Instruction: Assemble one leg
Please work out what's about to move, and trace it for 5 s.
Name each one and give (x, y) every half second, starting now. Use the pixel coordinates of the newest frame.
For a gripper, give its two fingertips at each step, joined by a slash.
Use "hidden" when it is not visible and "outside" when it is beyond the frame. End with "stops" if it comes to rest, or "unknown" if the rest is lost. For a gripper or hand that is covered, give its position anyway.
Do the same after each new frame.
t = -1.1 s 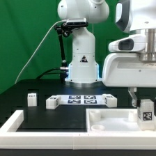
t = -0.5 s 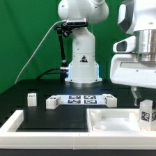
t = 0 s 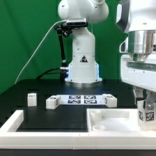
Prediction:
gripper: (141, 105)/(147, 108) (145, 105)/(146, 108) (142, 104)/(150, 110) (141, 105)/outside (136, 106)/outside (131, 108)/outside (138, 108)/(152, 108) (141, 107)/(154, 109) (141, 107)/(149, 109) (145, 106)/(147, 109) (146, 106)/(145, 109)

